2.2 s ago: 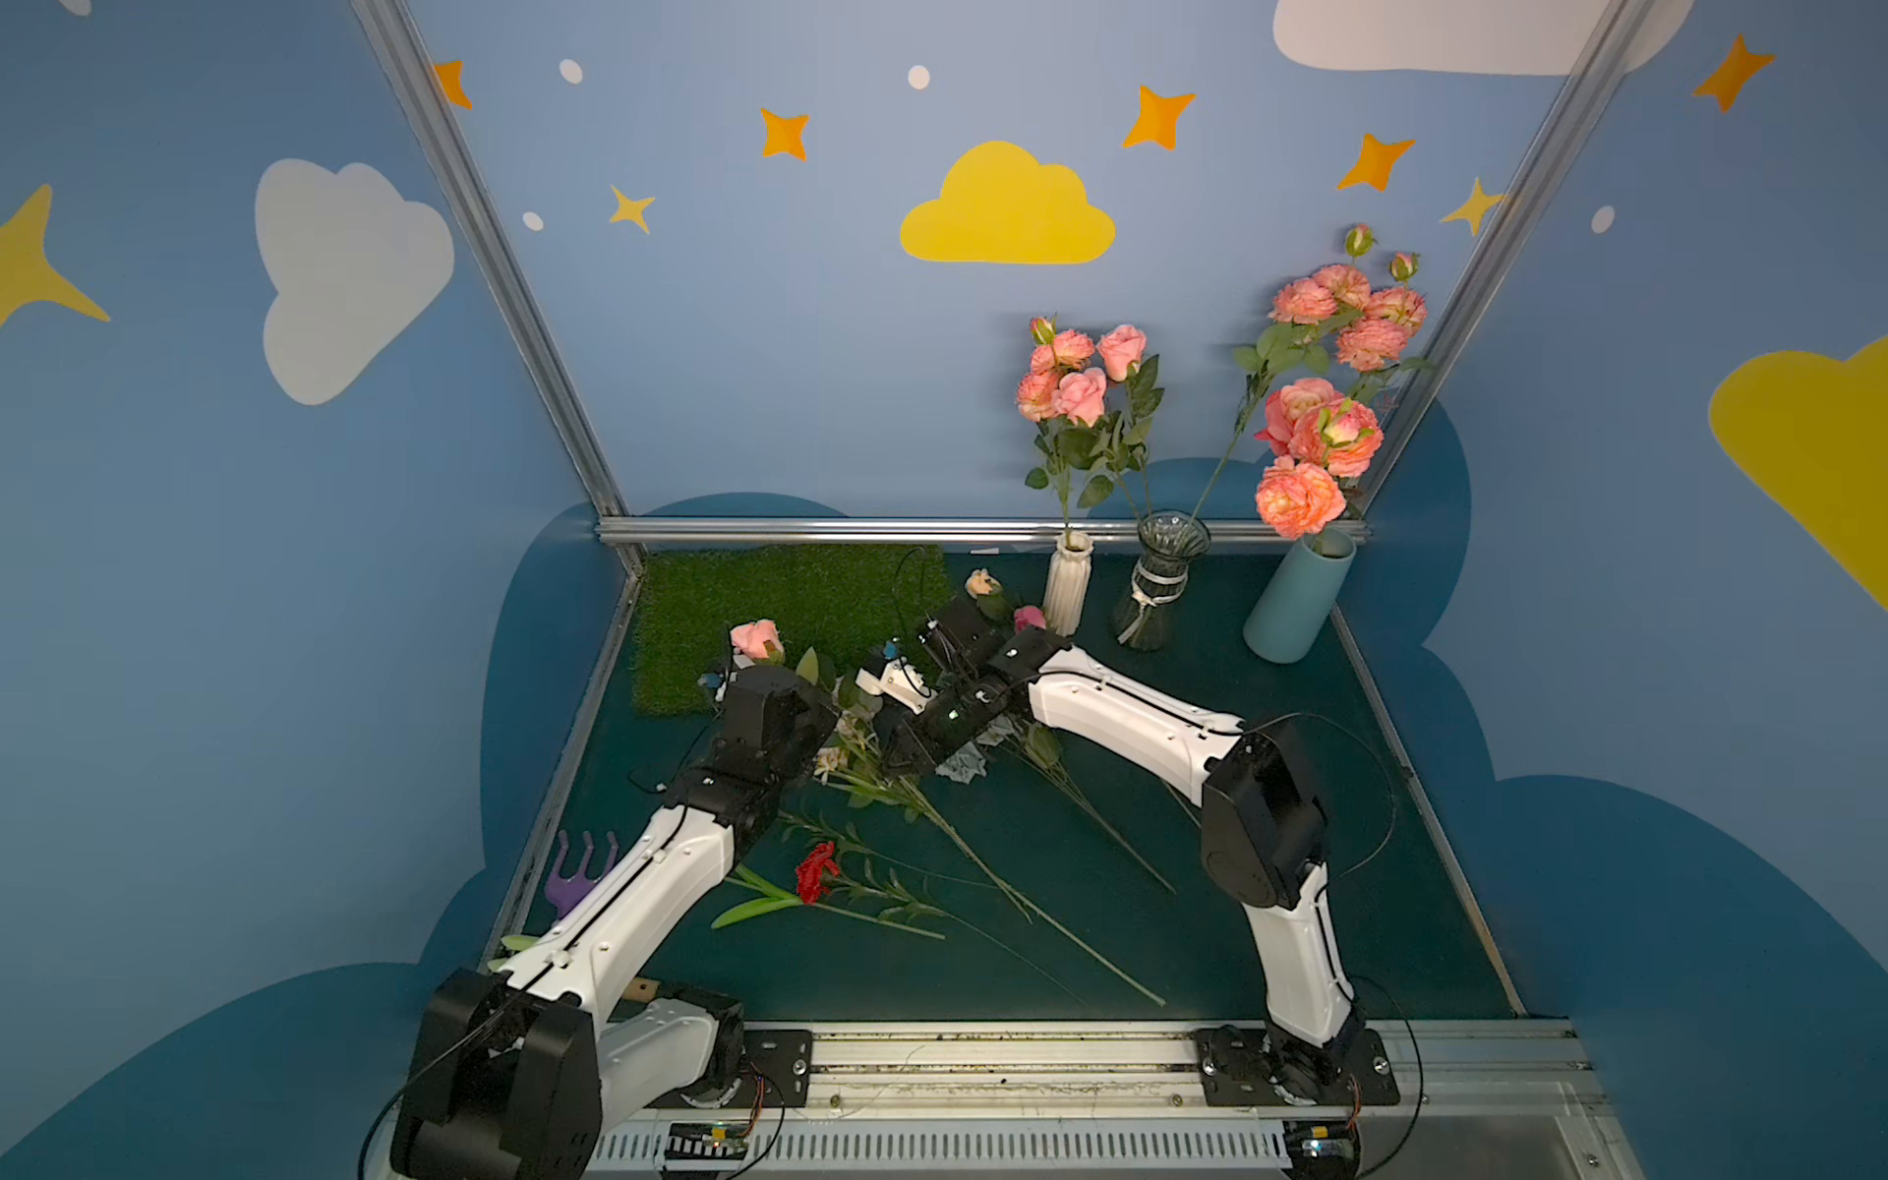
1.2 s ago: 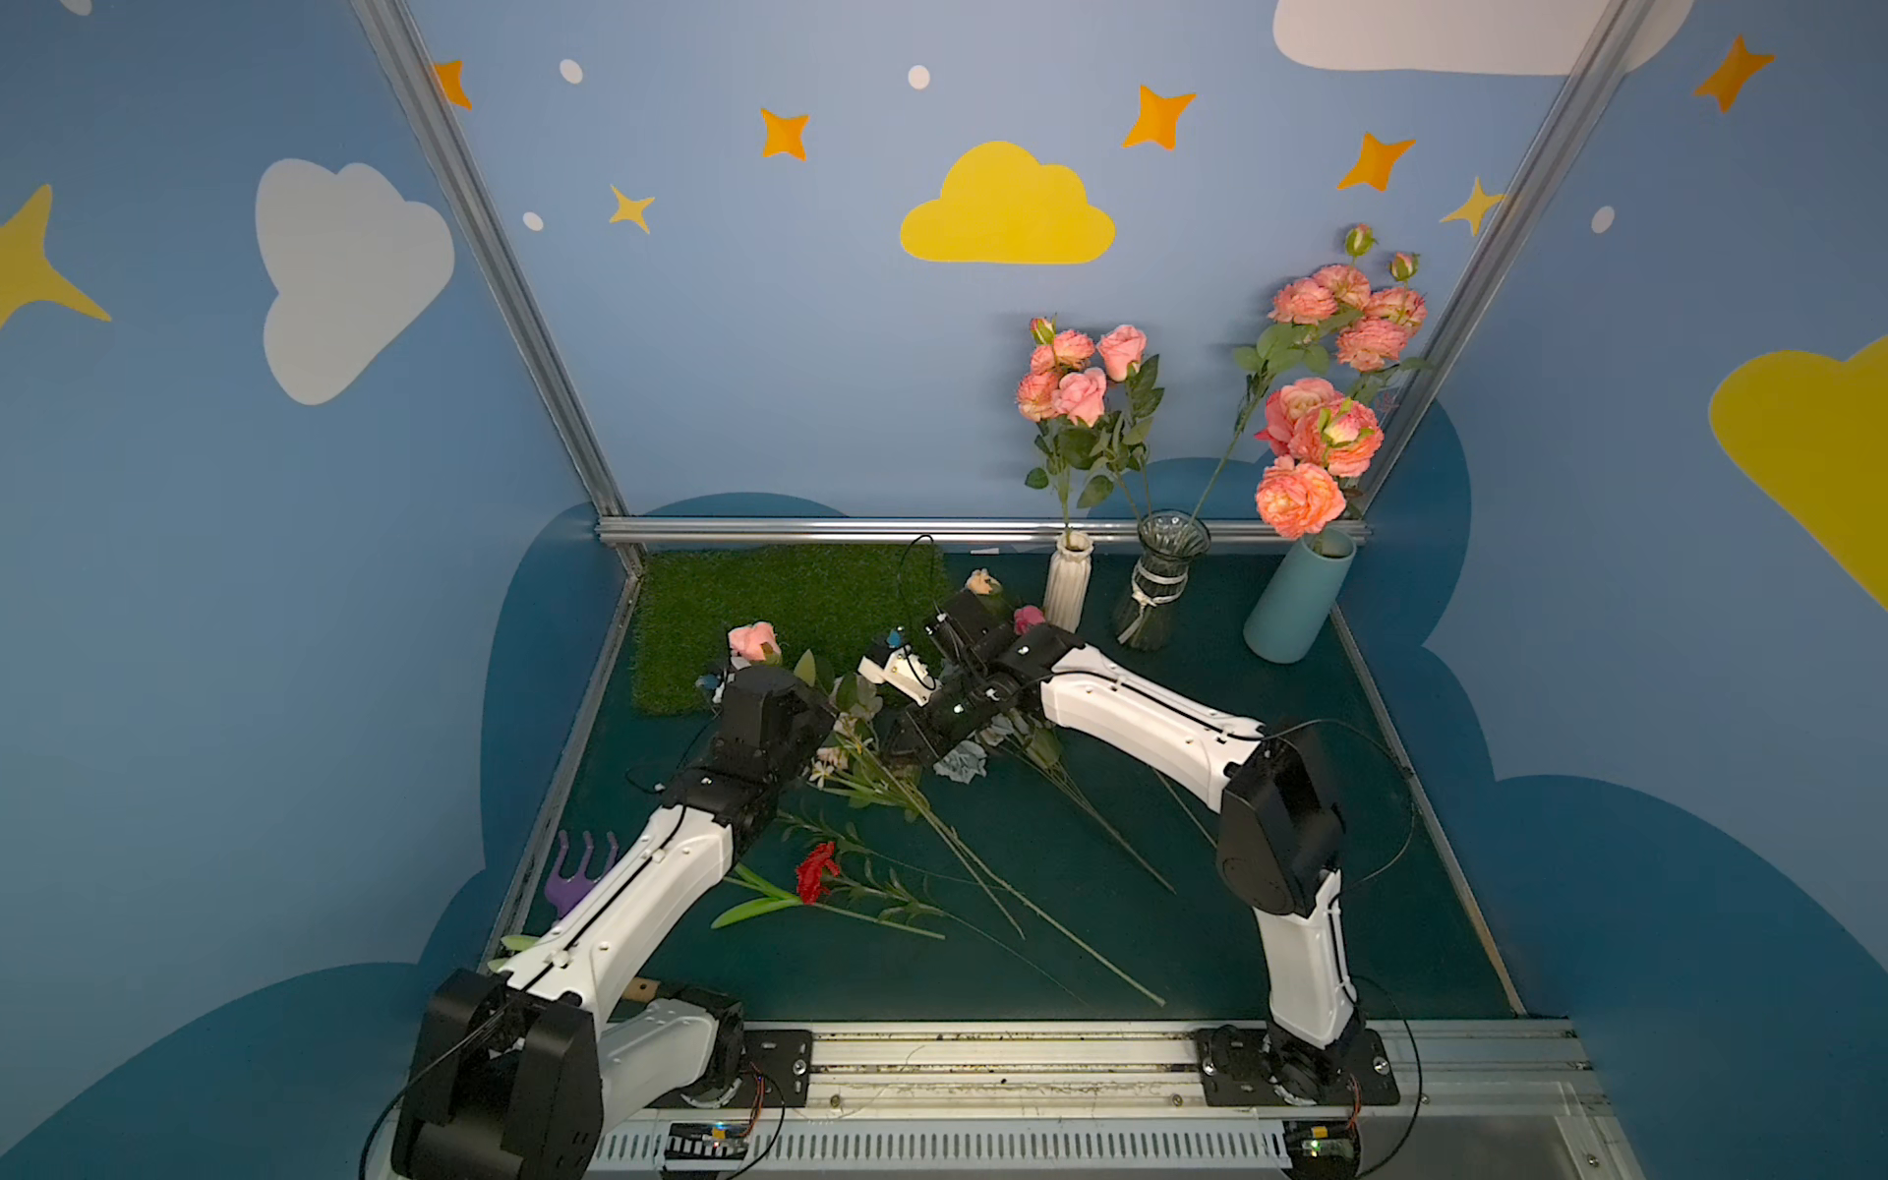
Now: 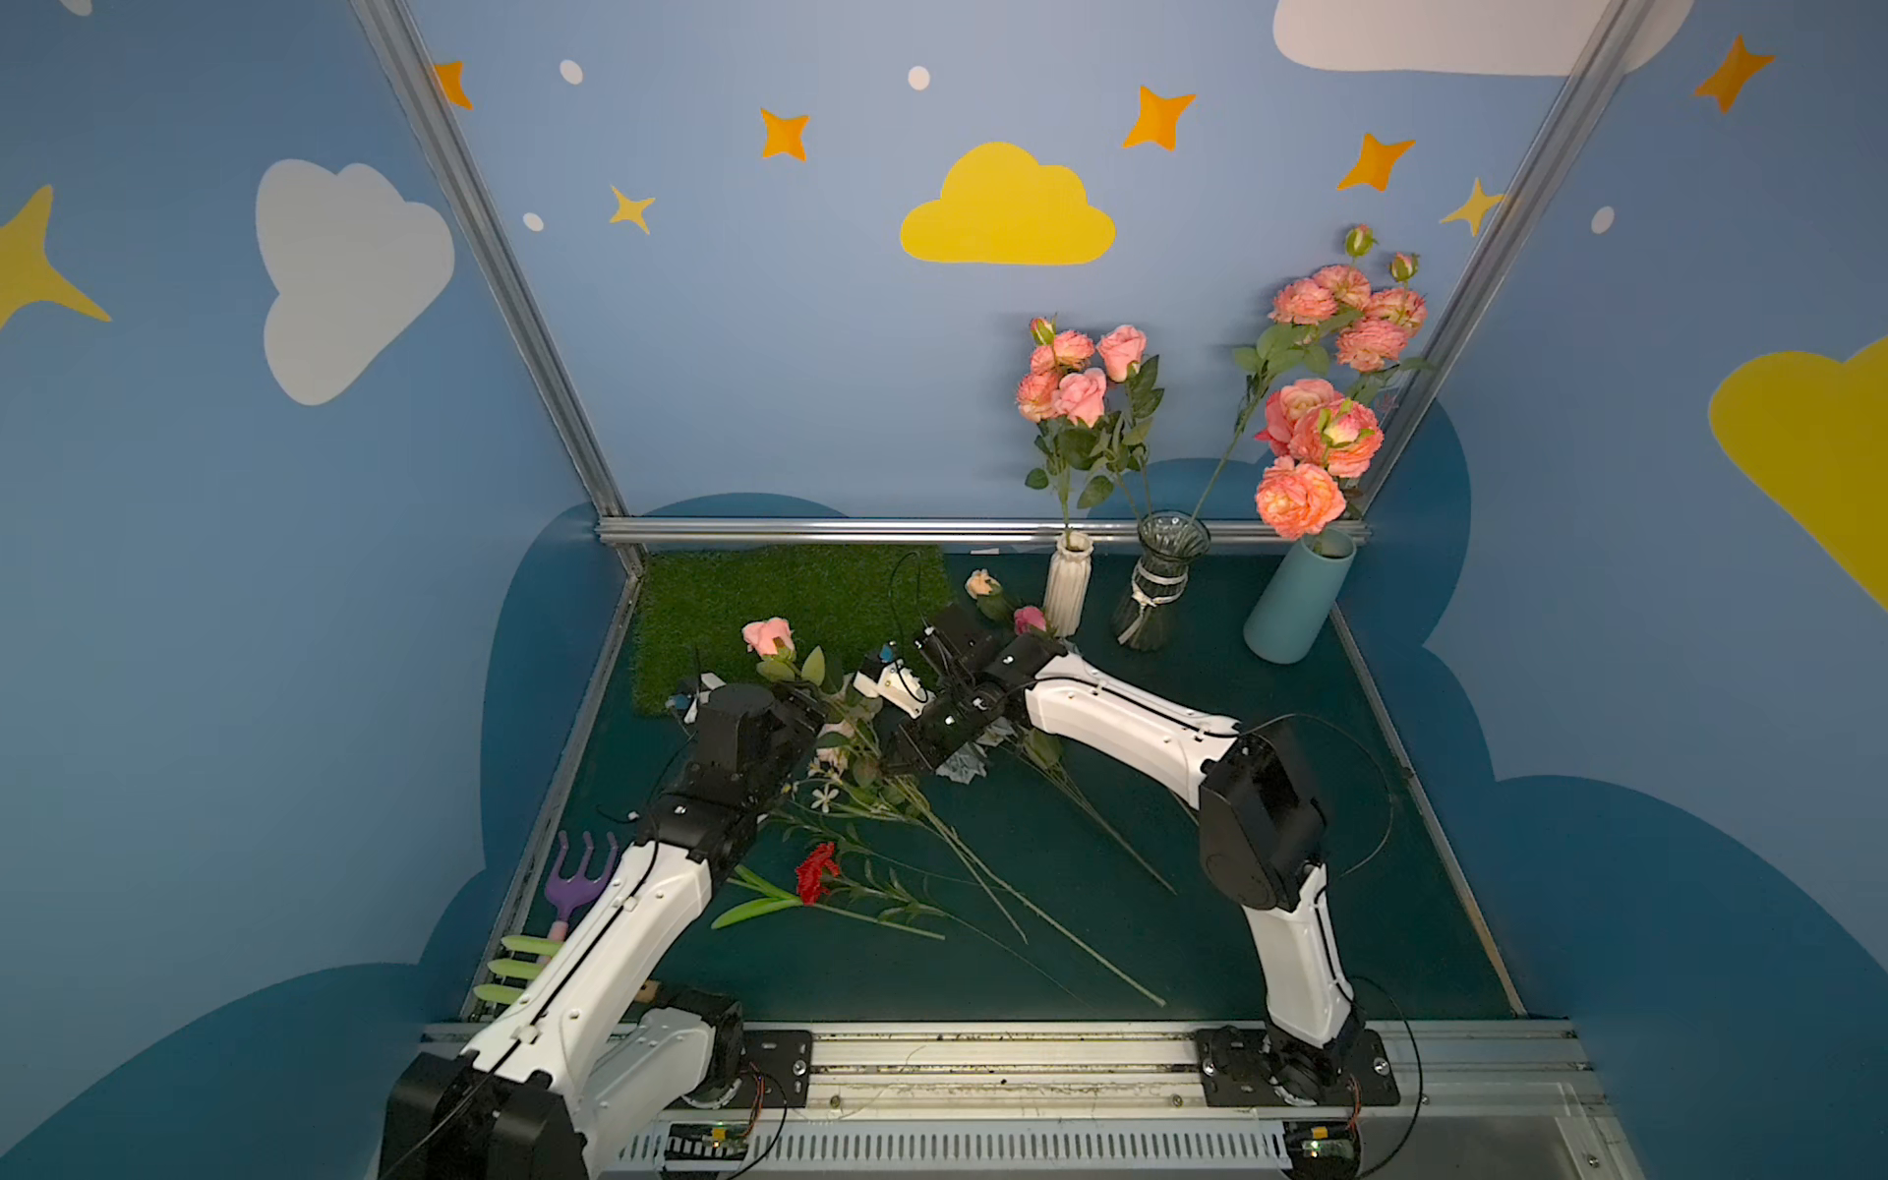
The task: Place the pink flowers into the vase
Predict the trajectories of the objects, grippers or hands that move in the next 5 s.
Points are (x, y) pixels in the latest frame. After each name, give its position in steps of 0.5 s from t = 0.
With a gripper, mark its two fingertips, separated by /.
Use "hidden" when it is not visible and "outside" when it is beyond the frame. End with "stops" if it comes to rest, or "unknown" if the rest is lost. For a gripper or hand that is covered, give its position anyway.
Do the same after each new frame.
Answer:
single pink rose: (876, 764) (900, 631) (1003, 437) (1028, 397) (1049, 373) (1057, 367) (1063, 364) (1067, 359) stops
left gripper: (799, 687)/(826, 717) (758, 684)/(791, 720) (764, 693)/(794, 729) stops
right gripper: (888, 767)/(897, 776) (935, 676)/(944, 684) (1006, 531)/(1018, 537) (1028, 487)/(1040, 490) (1042, 468)/(1054, 471) (1046, 465)/(1058, 468) (1049, 464)/(1061, 467) stops

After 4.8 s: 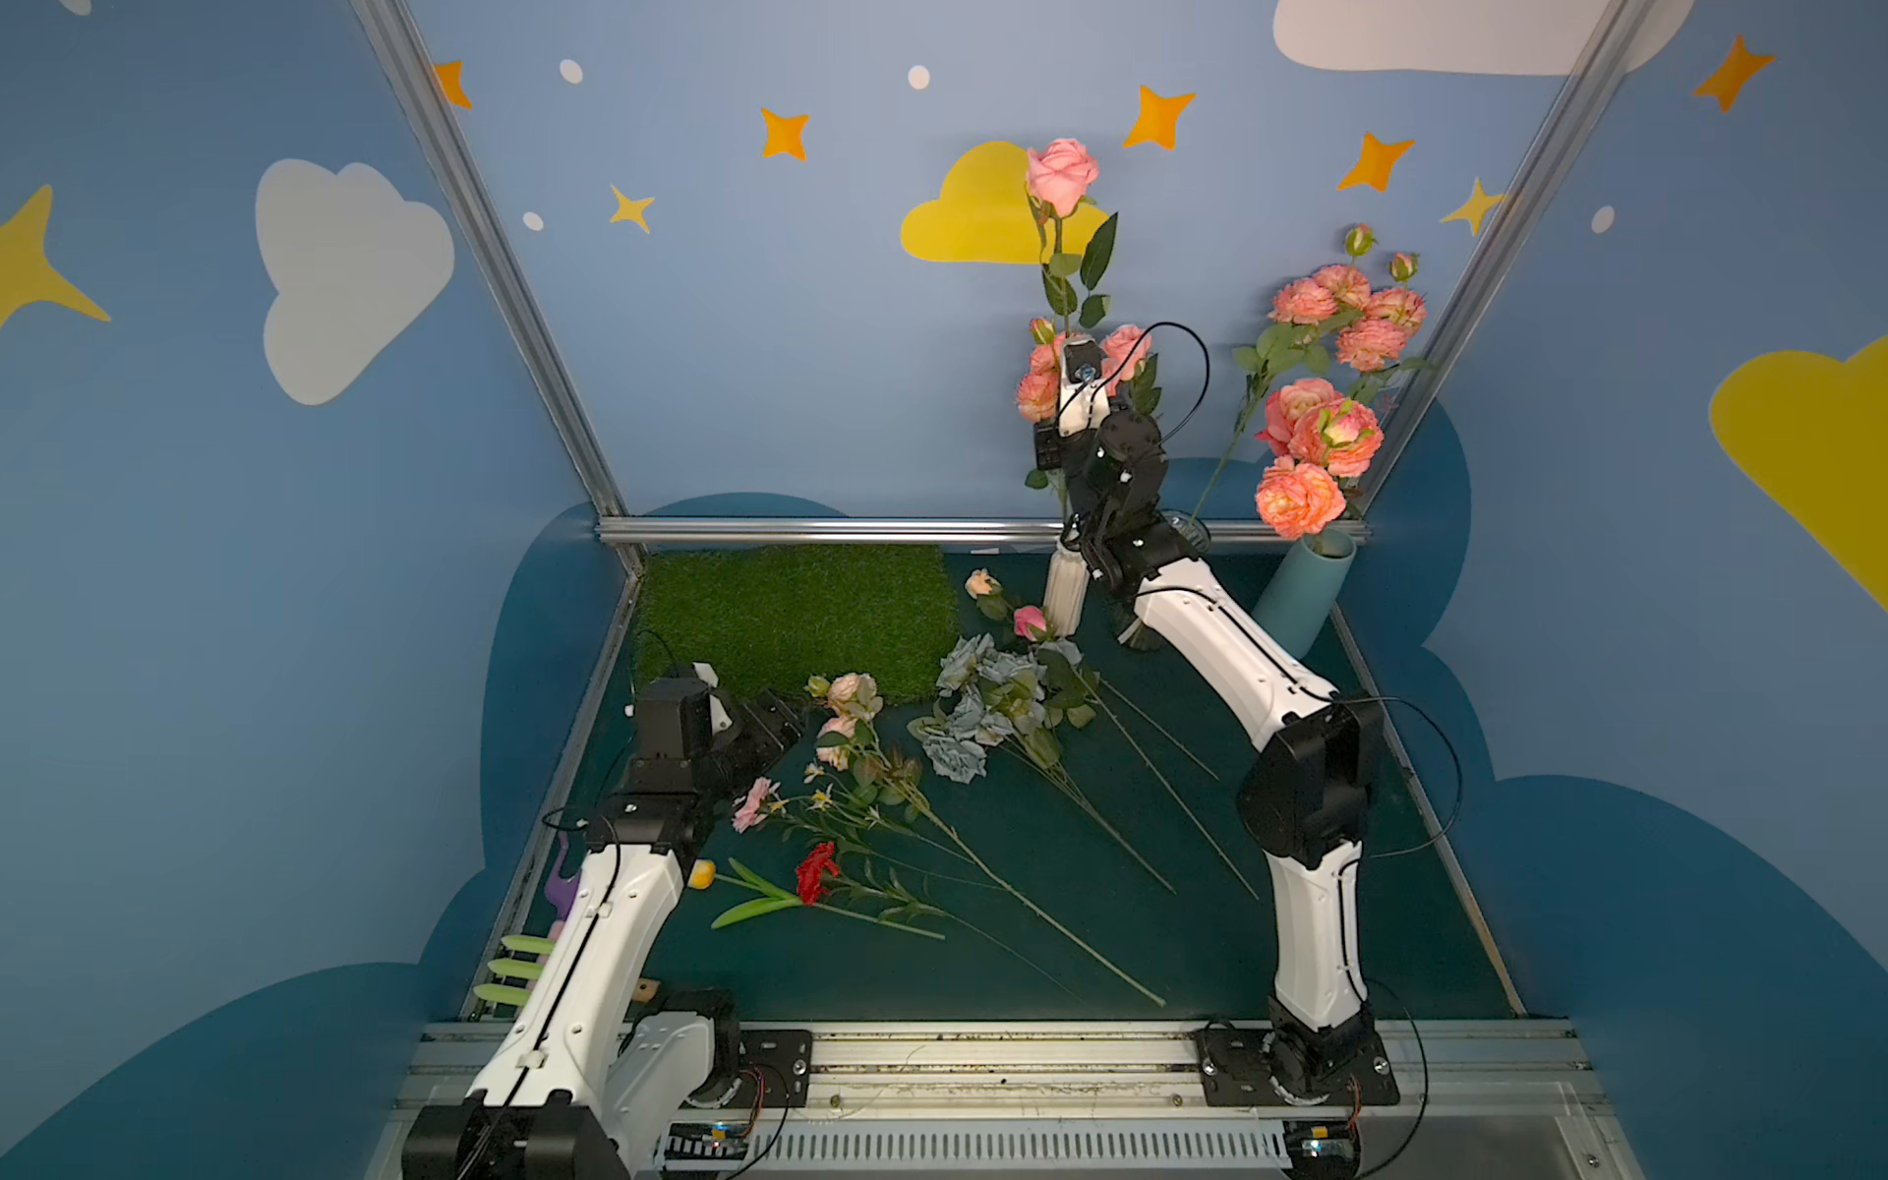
single pink rose: (1074, 342) (1074, 360) (1109, 398) (1115, 425) (1112, 437) (1110, 443) (1099, 444) stops
pair of pink roses with leafy stems: (1103, 445) (1103, 445) (1124, 442) (1139, 442) stops
left gripper: (776, 696)/(805, 732) (776, 696)/(805, 732) (776, 696)/(805, 732) (776, 696)/(805, 732) (776, 696)/(805, 732) (774, 694)/(805, 729) (769, 693)/(802, 727) (767, 697)/(798, 729) (830, 721)/(848, 757) (915, 754)/(907, 794) (949, 778)/(918, 818)
right gripper: (1056, 448)/(1068, 451) (1059, 460)/(1071, 463) (1083, 484)/(1094, 487) (1086, 504)/(1097, 507) (1083, 516)/(1094, 519) (1078, 525)/(1092, 528) (1070, 537)/(1099, 540) (1067, 548)/(1109, 551) (1059, 578)/(1102, 580) (1075, 640)/(1115, 640) (1104, 684)/(1142, 684)

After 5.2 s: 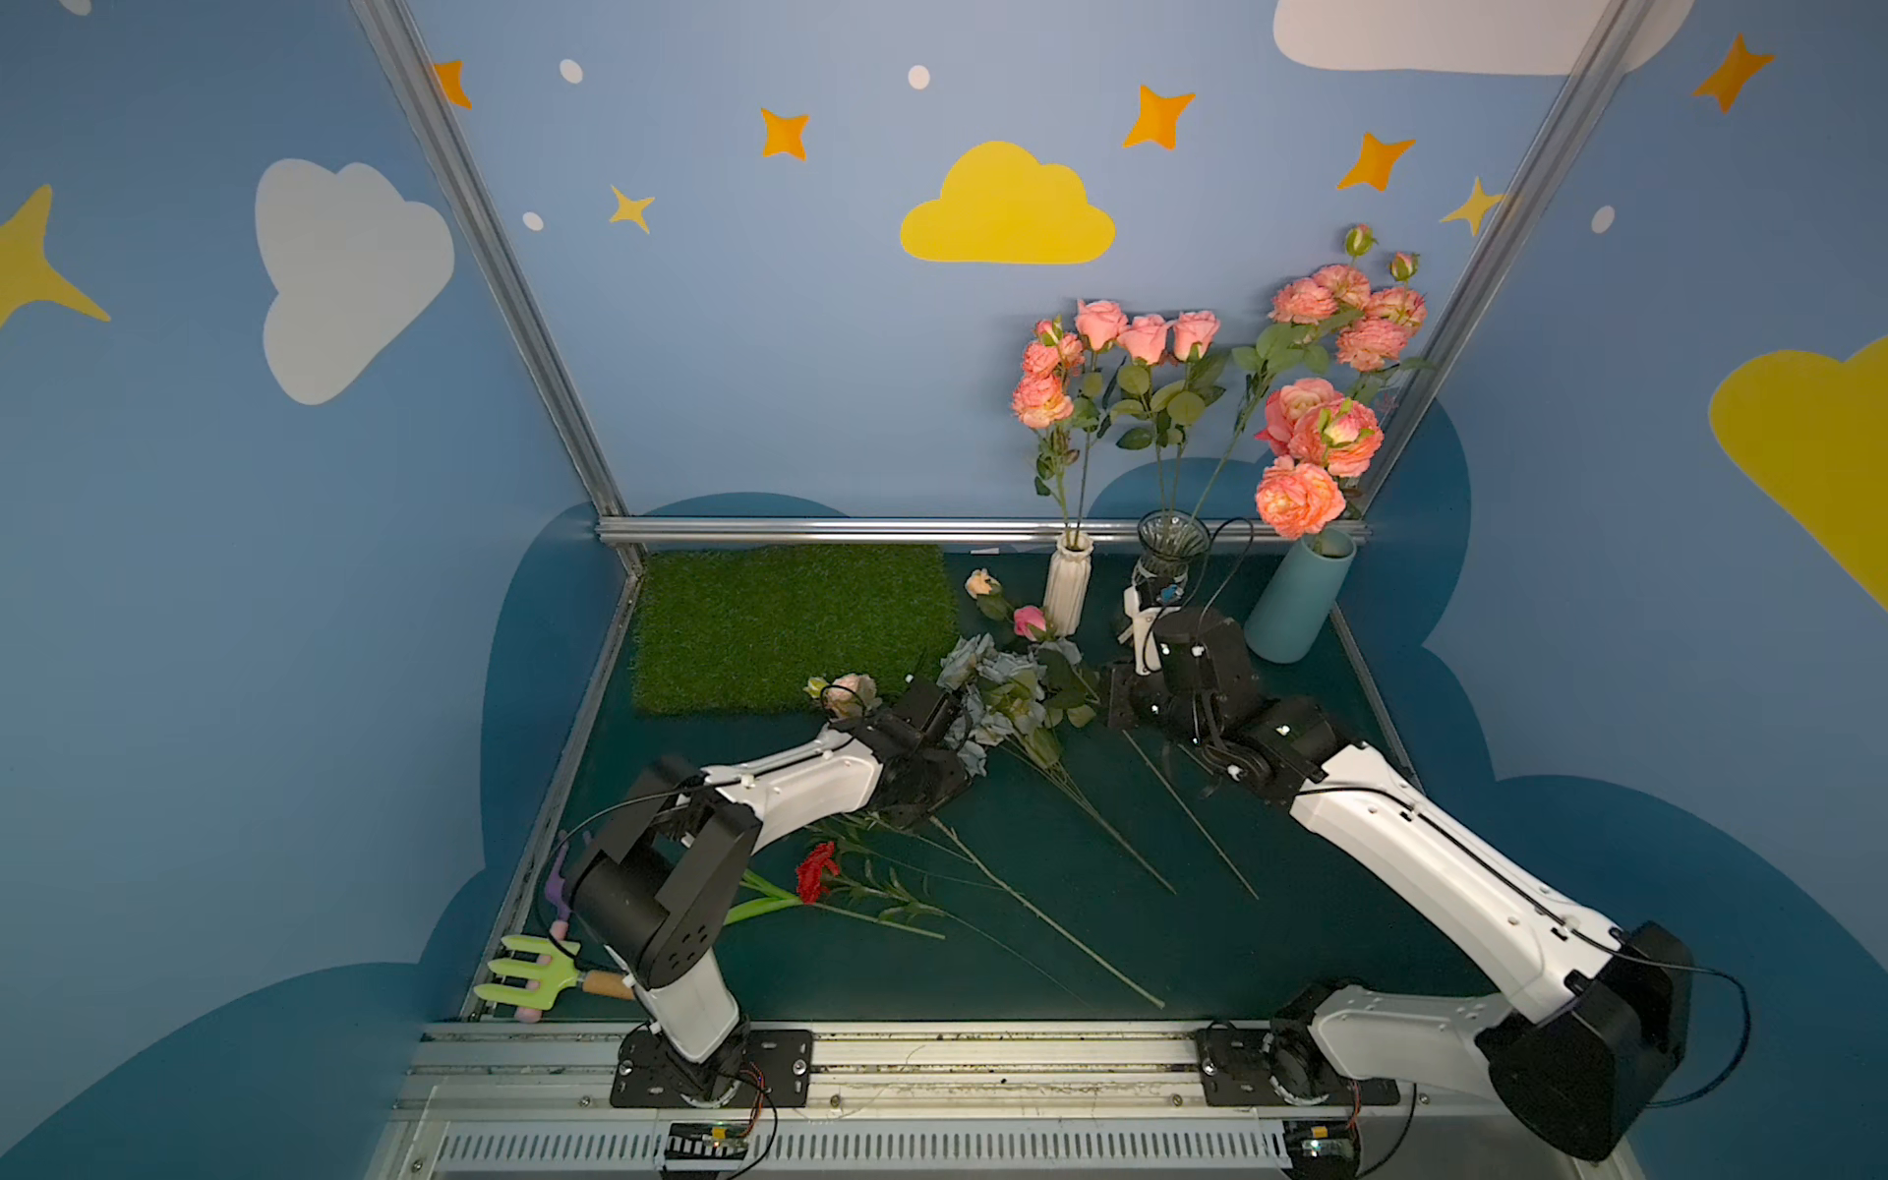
pale pink peony stem with two blooms and a bud: (950, 817) (950, 817) (950, 817) (949, 817) (941, 808) (936, 732) (944, 578) (972, 588) (1018, 556) (1117, 388) (1128, 355)
left gripper: (959, 788)/(920, 826) (962, 799)/(920, 835) (956, 807)/(923, 837) (949, 821)/(937, 835) (949, 819)/(942, 828) (961, 759)/(956, 769) (982, 634)/(985, 649) (1000, 641)/(1003, 657) (1007, 643)/(1008, 665) (975, 612)/(972, 652) (989, 547)/(985, 579)
right gripper: (1106, 690)/(1145, 690) (1118, 696)/(1156, 696) (1121, 696)/(1159, 696) (1132, 700)/(1169, 700) (1134, 703)/(1167, 708) (1097, 699)/(1122, 718) (1024, 684)/(1035, 720) (1020, 683)/(1027, 707) (1036, 655)/(1041, 668) (1107, 545)/(1119, 548) (1102, 512)/(1114, 515)

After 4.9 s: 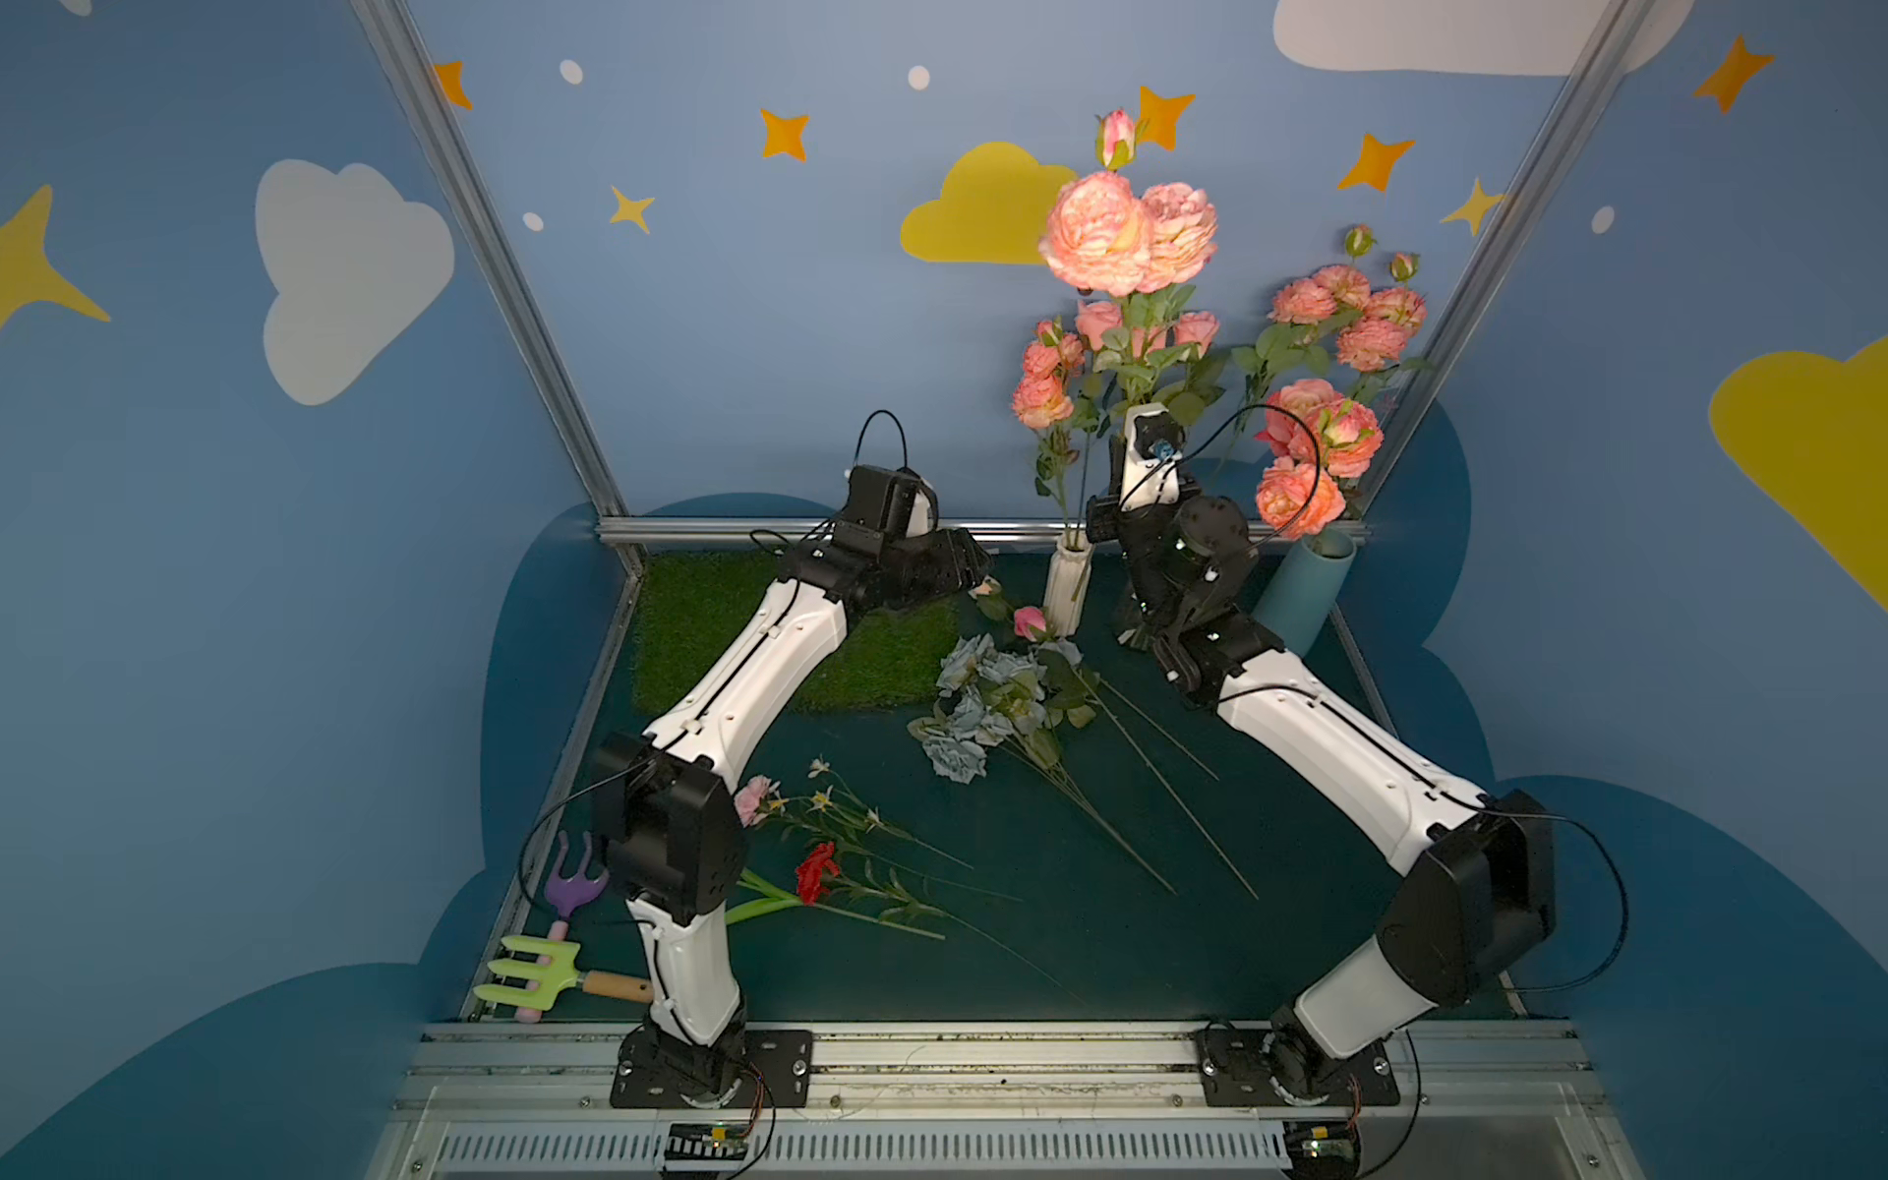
pale pink peony stem with two blooms and a bud: (1124, 360) (1144, 338) (1146, 332) (1142, 341) (1142, 351) (1110, 377) (1097, 405) (1090, 427) (1088, 445) (1099, 465) (1150, 481)
left gripper: (982, 549)/(979, 581) (1017, 539)/(1006, 571) (1048, 538)/(1025, 573) (1061, 542)/(1029, 578) (1059, 540)/(1027, 575) (1055, 540)/(1023, 576) (1047, 542)/(1019, 577) (1032, 541)/(1010, 577) (1013, 537)/(996, 576) (999, 535)/(985, 575) (998, 535)/(983, 573)
right gripper: (1100, 516)/(1112, 519) (1110, 494)/(1122, 497) (1115, 481)/(1127, 484) (1114, 484)/(1126, 487) (1109, 487)/(1121, 490) (1092, 509)/(1104, 511) (1079, 529)/(1091, 532) (1072, 540)/(1084, 543) (1070, 545)/(1082, 548) (1063, 550)/(1086, 555) (1057, 559)/(1103, 565)

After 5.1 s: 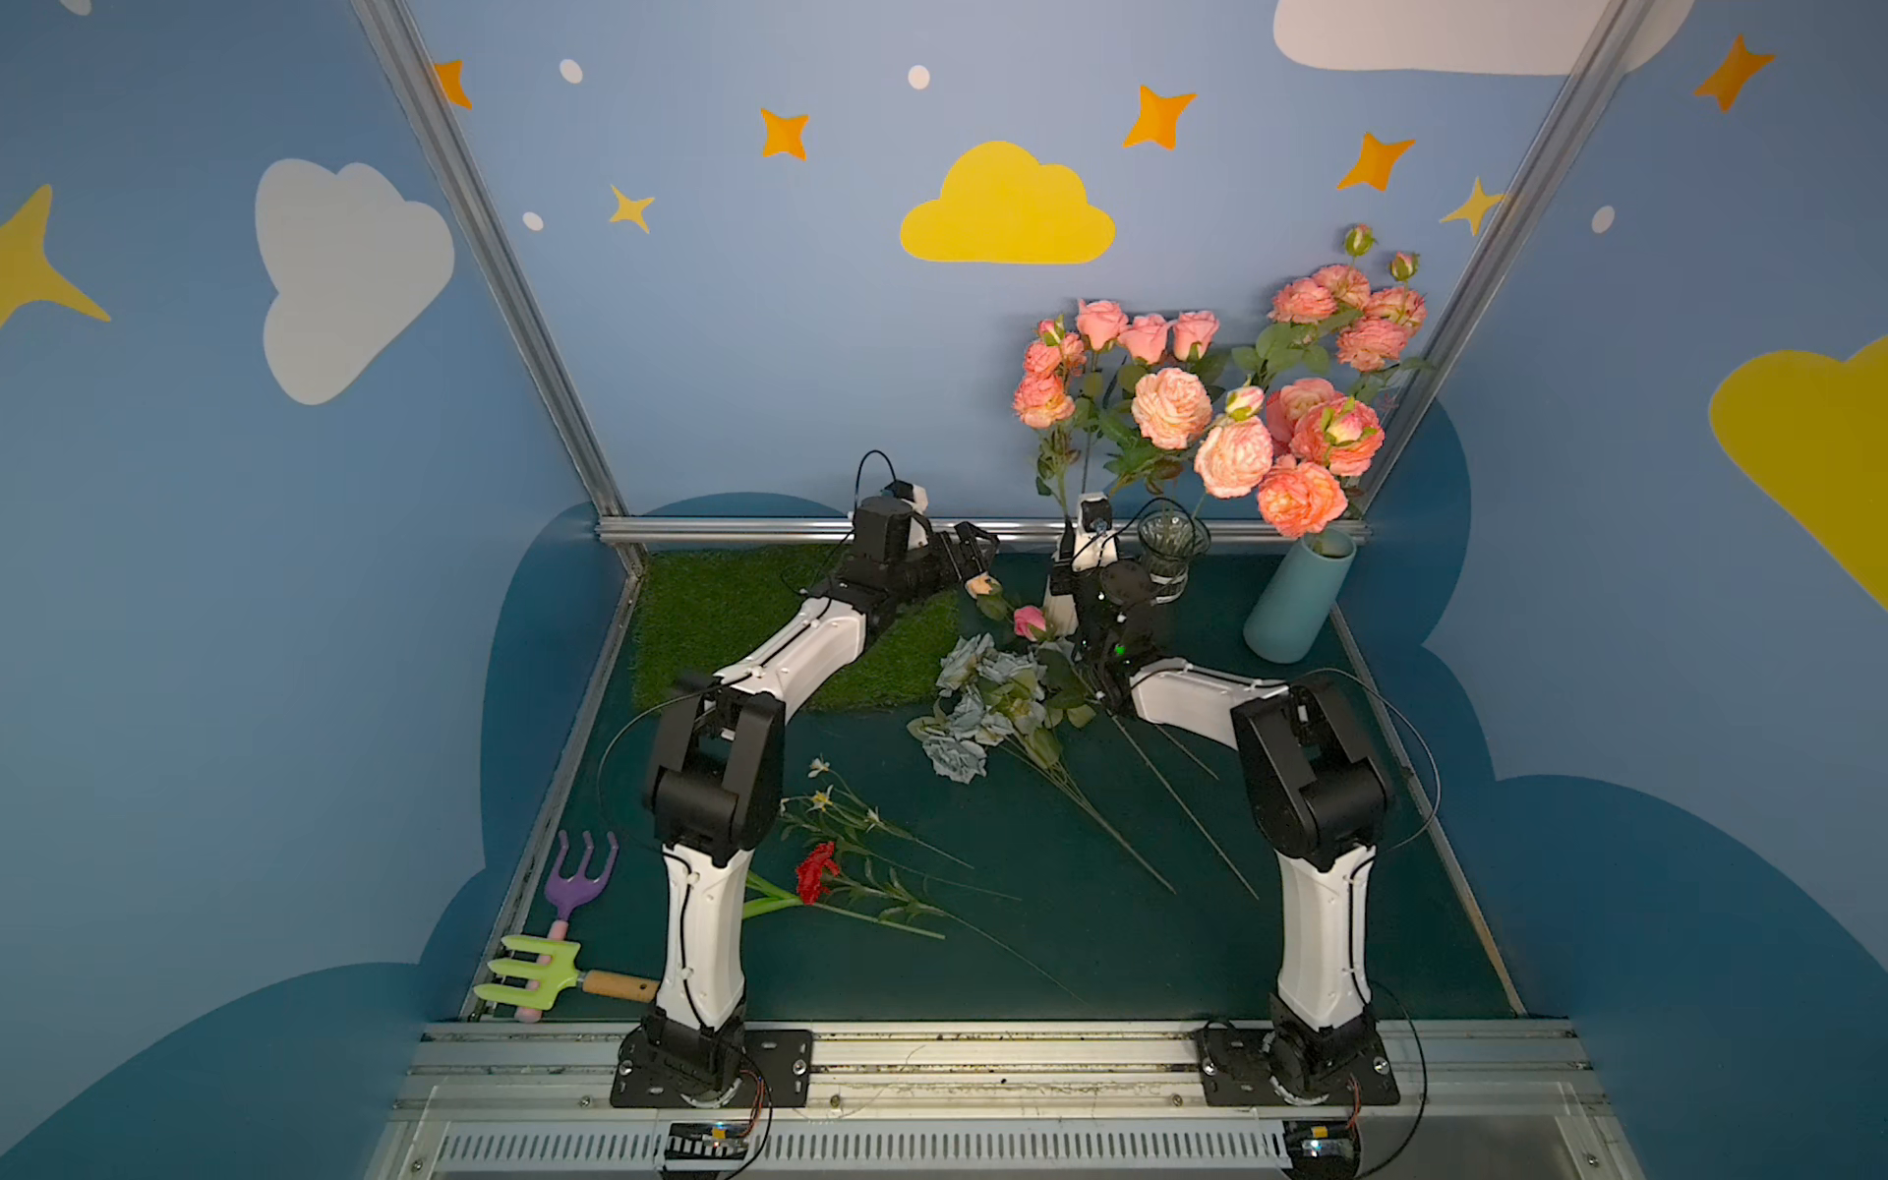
left gripper: (997, 534)/(982, 572) (988, 534)/(973, 572) (863, 617)/(901, 630) (722, 716)/(821, 701) (652, 811)/(782, 796) (683, 780)/(808, 775) (697, 755)/(815, 759) stops
right gripper: (1056, 560)/(1106, 566) (1059, 563)/(1112, 569) (1113, 622)/(1190, 625) (1171, 687)/(1276, 686) (1207, 758)/(1327, 755) stops

